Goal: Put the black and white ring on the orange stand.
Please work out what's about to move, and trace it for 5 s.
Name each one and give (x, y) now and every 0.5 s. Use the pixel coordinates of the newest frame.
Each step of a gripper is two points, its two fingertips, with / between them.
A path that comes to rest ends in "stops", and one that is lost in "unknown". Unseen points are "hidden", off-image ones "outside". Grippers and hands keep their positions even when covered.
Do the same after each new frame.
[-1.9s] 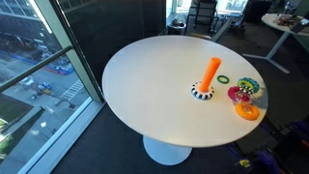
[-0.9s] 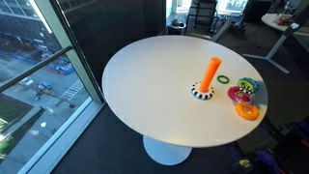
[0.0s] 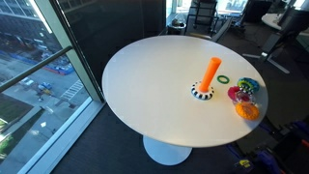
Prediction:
gripper: (275, 57)/(262, 62) (273, 60)/(260, 66) (268, 67)/(255, 73) (263, 76)/(250, 82) (260, 82)/(248, 87) (259, 84)/(246, 89) (256, 87)/(244, 91) (254, 87)/(242, 91) (251, 86)/(239, 90) (249, 87)/(238, 91) (245, 87)/(237, 90)

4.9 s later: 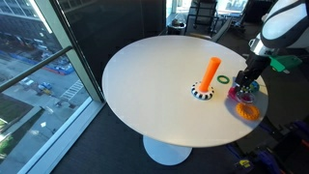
black and white ring: (244, 88) (244, 84) (247, 71) (249, 57) (249, 48) (248, 47) (244, 47) (234, 50) (225, 53) (220, 56) (218, 58)
gripper: (245, 88)/(237, 90) (245, 83)/(237, 86) (247, 71)/(239, 74) (253, 57)/(244, 60) (249, 48)/(240, 52) (249, 46)/(240, 50) (246, 46)/(237, 50) (234, 48)/(226, 53) (224, 50)/(215, 55) (221, 52)/(212, 57) (219, 55)/(211, 60)

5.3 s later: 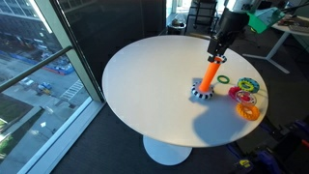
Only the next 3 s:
black and white ring: (218, 59) (219, 60) (219, 60) (218, 60) (218, 62) (215, 69) (205, 90)
gripper: (220, 56)/(211, 61) (221, 57)/(212, 62) (219, 56)/(211, 61) (219, 56)/(211, 62) (220, 59)/(211, 64) (222, 59)/(210, 65) (229, 57)/(216, 64)

